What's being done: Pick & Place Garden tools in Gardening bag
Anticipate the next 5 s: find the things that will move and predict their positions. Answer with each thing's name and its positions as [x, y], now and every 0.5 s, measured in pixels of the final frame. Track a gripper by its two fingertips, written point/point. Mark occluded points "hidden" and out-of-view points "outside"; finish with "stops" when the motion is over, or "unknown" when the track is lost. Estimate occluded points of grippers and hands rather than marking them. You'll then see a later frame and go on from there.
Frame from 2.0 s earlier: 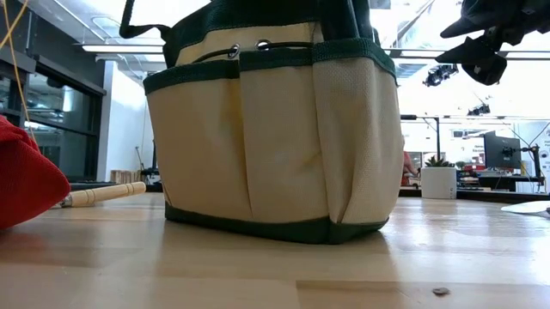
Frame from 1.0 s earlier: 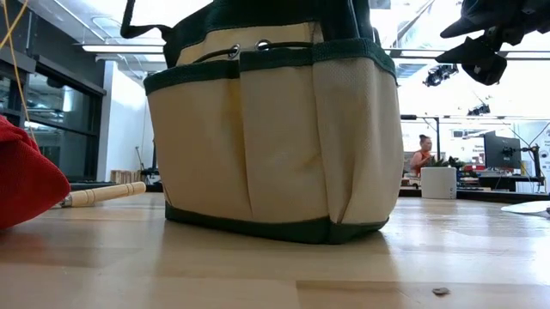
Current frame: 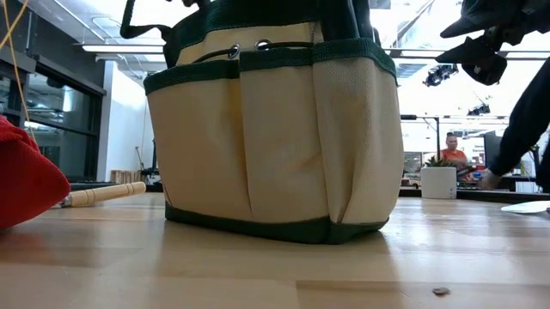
robot's left gripper: outside [254, 21]/outside [221, 30]/[202, 4] [213, 18]/outside [210, 25]/[182, 0] [219, 31]/[192, 8] [225, 29]/[195, 6] [223, 22]/[208, 9] [212, 11]/[211, 10] [204, 37]/[204, 36] [209, 44]/[200, 34]

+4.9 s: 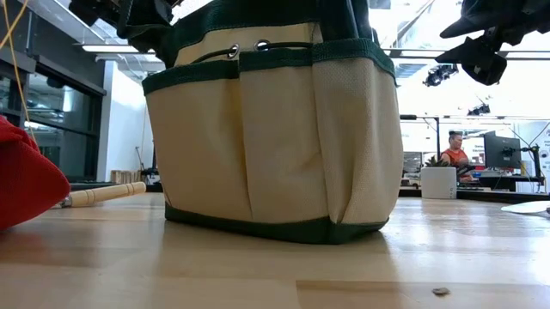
robot's left gripper: [206, 37]/[198, 30] [215, 53]/[207, 35] [224, 74]/[220, 59] [238, 85]/[240, 74] [266, 106]/[273, 97] [261, 129]/[266, 123] [251, 152]/[251, 153] [262, 155]/[259, 158] [271, 167]/[267, 172] [272, 172]/[269, 177] [268, 179]/[266, 182]

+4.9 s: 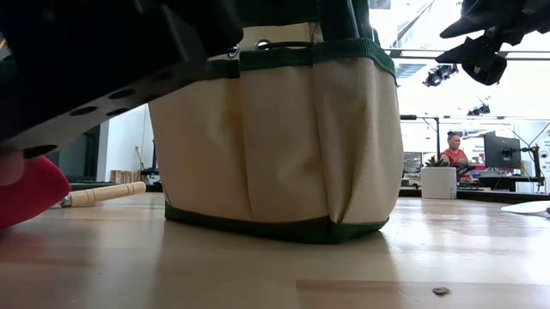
robot's left gripper: [269, 179]/[266, 183] [269, 172]/[268, 175] [279, 147]/[279, 147] [288, 150]/[287, 151] [294, 155]/[295, 157] [307, 140]/[314, 133] [310, 96]/[315, 85] [292, 77]/[296, 66] [288, 62]/[292, 51] [267, 33]/[270, 22] [238, 6]/outside
robot's right gripper: [441, 39]/[437, 60] [441, 39]/[437, 60] outside/[476, 26] [478, 10]/[459, 38] [478, 10]/[459, 38] [478, 10]/[459, 38] [455, 35]/[438, 46] [425, 23]/[423, 45] [368, 6]/[368, 26] [312, 43]/[319, 58] [293, 90]/[301, 98]

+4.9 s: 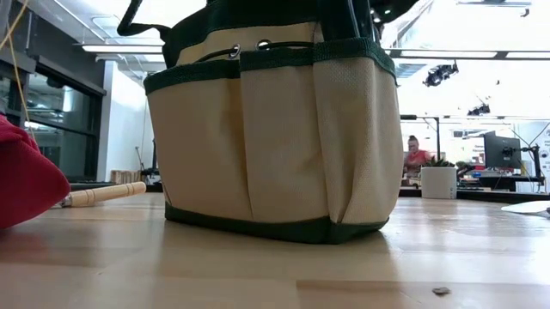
robot's left gripper: [244, 9]/outside [222, 7]/outside [218, 9]/outside [218, 9]/outside [218, 10]/outside [216, 10]/outside outside [255, 24]/[249, 21] [277, 30]/[270, 34] [287, 33]/[280, 40] [293, 27]/[287, 35]
robot's right gripper: [290, 78]/[298, 88] [306, 135]/[311, 137] [318, 173]/[314, 170] [318, 185]/[313, 182] [325, 193]/[320, 192] [334, 193]/[334, 193] [323, 135]/[325, 138] [292, 80]/[294, 85] [278, 57]/[280, 61] [276, 43]/[277, 47] [278, 38]/[279, 42]

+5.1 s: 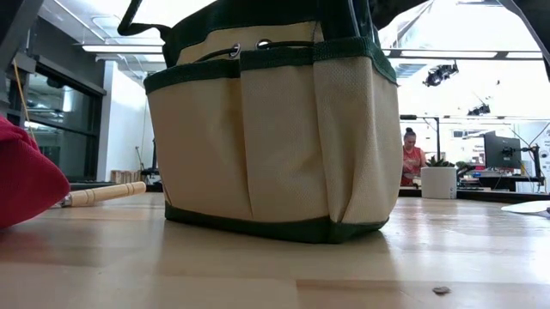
metal hand rake: hidden hidden hidden hidden hidden hidden [183, 3] hidden hidden [19, 12] [82, 13]
robot's left gripper: [294, 25]/[289, 33] [297, 23]/[293, 29] [299, 21]/[297, 24] [299, 22]/[297, 25] [300, 15]/[300, 16] outside outside outside outside outside outside
robot's right gripper: [278, 37]/[278, 41] [279, 30]/[279, 34] [279, 29]/[280, 33] [278, 28]/[279, 40] [293, 38]/[295, 58] [311, 56]/[315, 73] [330, 20]/[333, 35] outside/[346, 19] outside outside outside

